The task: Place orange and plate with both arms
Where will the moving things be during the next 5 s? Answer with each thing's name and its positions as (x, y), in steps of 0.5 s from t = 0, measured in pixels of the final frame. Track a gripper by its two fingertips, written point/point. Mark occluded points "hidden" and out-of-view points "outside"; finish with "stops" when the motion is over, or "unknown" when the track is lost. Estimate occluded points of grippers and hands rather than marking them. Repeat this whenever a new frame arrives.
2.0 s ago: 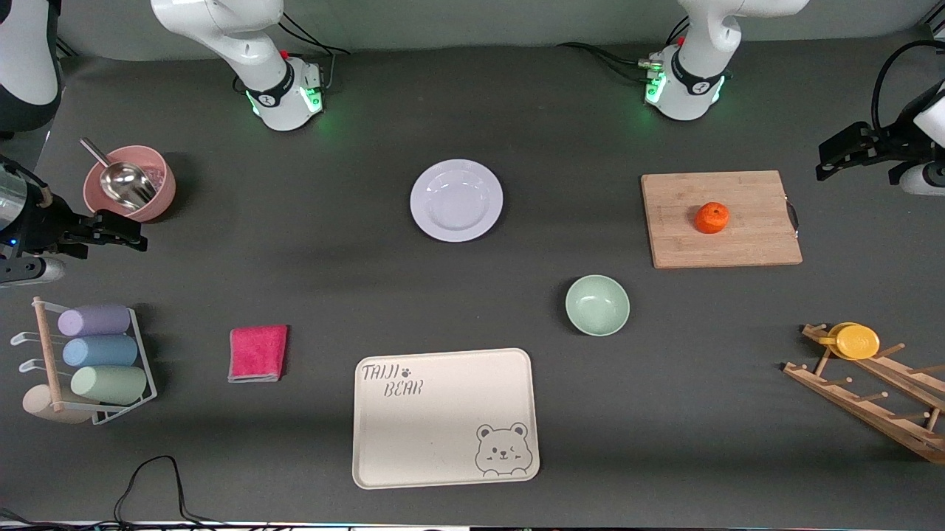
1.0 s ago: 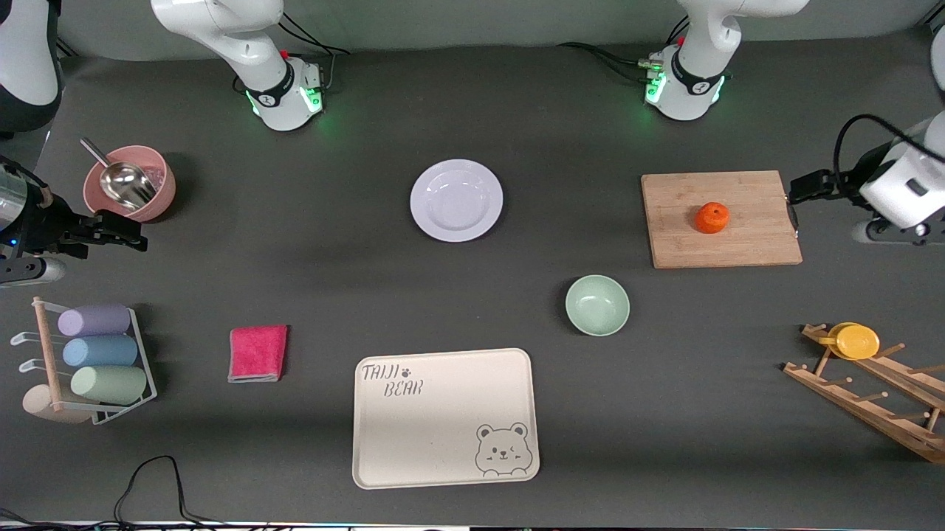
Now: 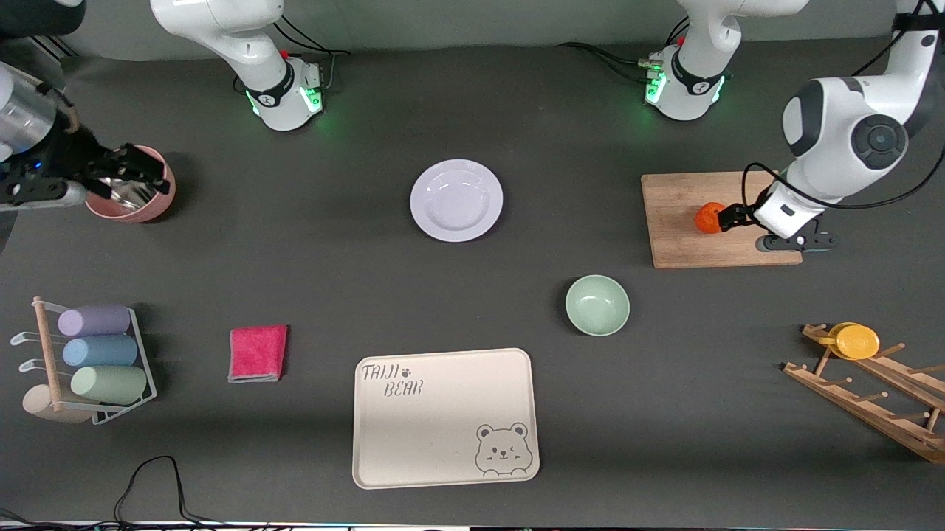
orange: (712, 217) (712, 217) (712, 217) (713, 215) (718, 209) (702, 180) (572, 146) (500, 147) (481, 168) (466, 181) (459, 190)
robot's left gripper: (724, 228)/(767, 226) (704, 223)/(744, 222) (695, 223)/(733, 221) (698, 222)/(726, 220) (702, 215)/(733, 215) (682, 182)/(718, 183) (551, 142)/(588, 138) (475, 148)/(508, 142) (466, 178)/(495, 169) (450, 189)/(477, 182) (444, 193)/(470, 188)
robot's right gripper: (114, 193)/(168, 189) (171, 158)/(220, 155) (212, 149)/(255, 145) (259, 166)/(286, 153) (307, 181)/(318, 165) (338, 196)/(343, 180) (349, 202)/(351, 186) (349, 202)/(352, 187) (354, 200)/(356, 191) stops

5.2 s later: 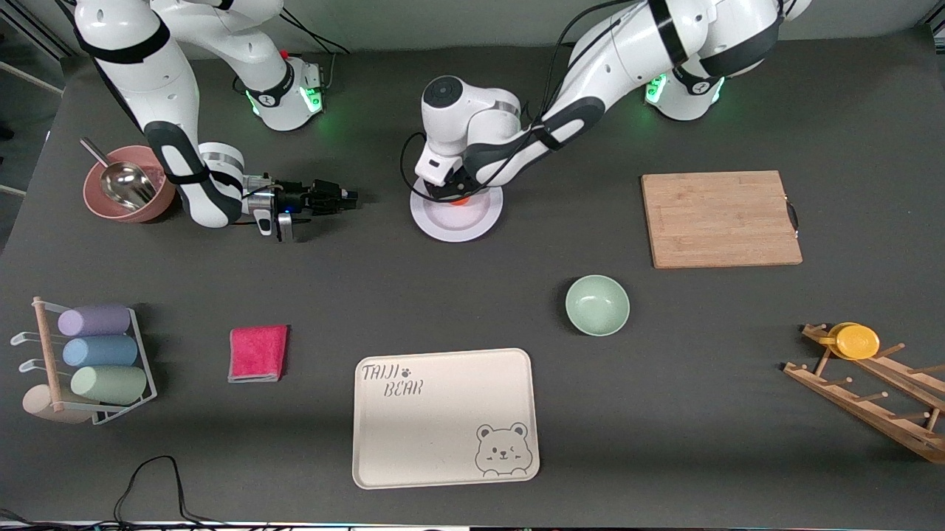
orange: (459, 193) (455, 202) hidden hidden (452, 199) (452, 199) (452, 198) (452, 197) (452, 195) (439, 253) (426, 325)
pale lavender plate: (456, 201) (456, 201) (456, 201) (456, 201) (456, 201) (456, 201) (456, 200) (457, 198) (458, 197) (444, 255) (430, 328)
robot's left gripper: (444, 198)/(469, 192) (434, 204)/(469, 196) (426, 218)/(464, 211) (459, 244)/(503, 238) (516, 264)/(565, 262) (623, 257)/(681, 256) (753, 252)/(817, 253) (803, 241)/(868, 242) (807, 209)/(872, 212) (821, 209)/(886, 213) (821, 212)/(887, 216)
robot's right gripper: (356, 203)/(357, 196) (356, 204)/(357, 196) (357, 204)/(358, 196) (376, 205)/(378, 197) (409, 206)/(411, 198) (419, 211)/(421, 203) (422, 208)/(422, 207) (426, 207)/(426, 207) (422, 201)/(422, 200) (402, 256)/(402, 256) (377, 347)/(377, 347)

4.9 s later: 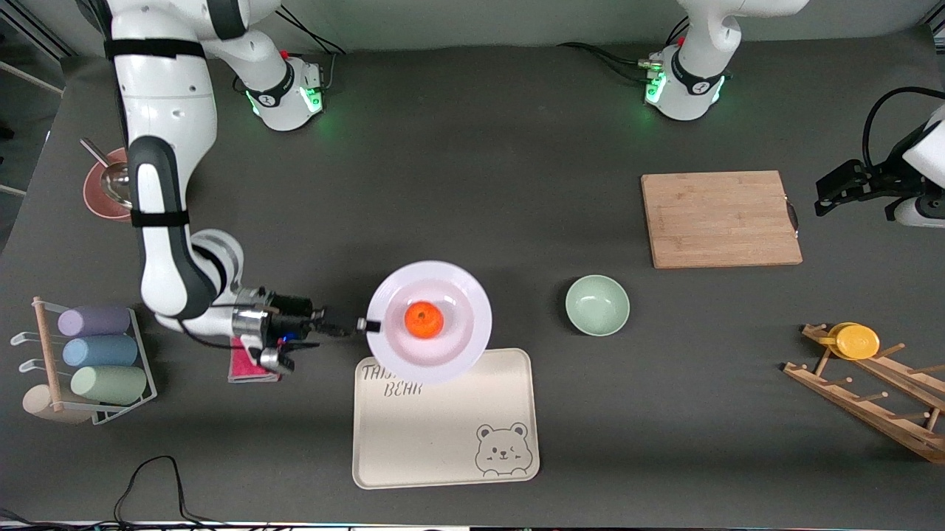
orange: (424, 319) (432, 349) (440, 379) (443, 389) stops
pale lavender plate: (428, 322) (436, 351) (445, 380) (447, 389) stops
robot's right gripper: (381, 327)/(381, 327) (391, 392)/(390, 392) (404, 397)/(404, 397) (402, 395)/(402, 395) (407, 393)/(407, 393) (404, 396)/(405, 392) (395, 399)/(399, 394) (374, 399)/(383, 393) (315, 399)/(339, 384) (208, 379)/(250, 354) (107, 317)/(162, 296)

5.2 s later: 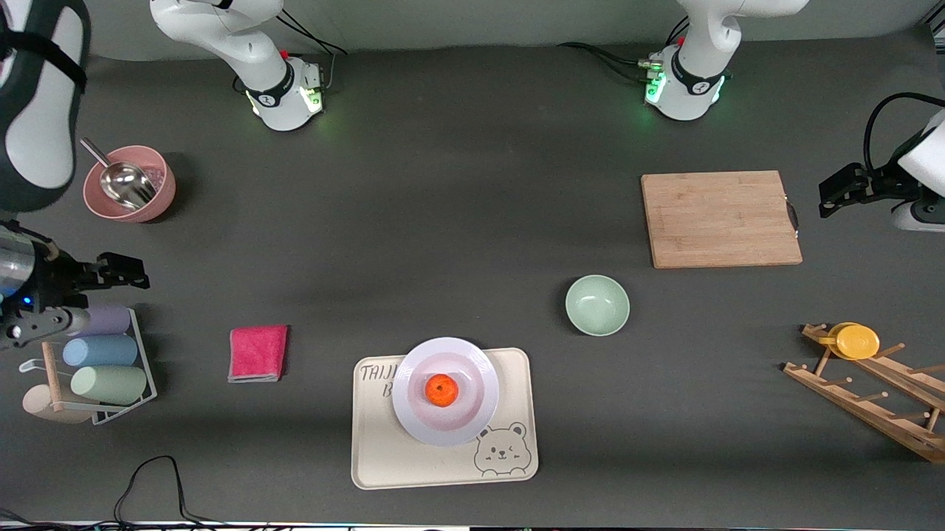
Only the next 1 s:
robot's right gripper: (88, 301)/(145, 283) (84, 256)/(141, 241) (77, 247)/(135, 235)

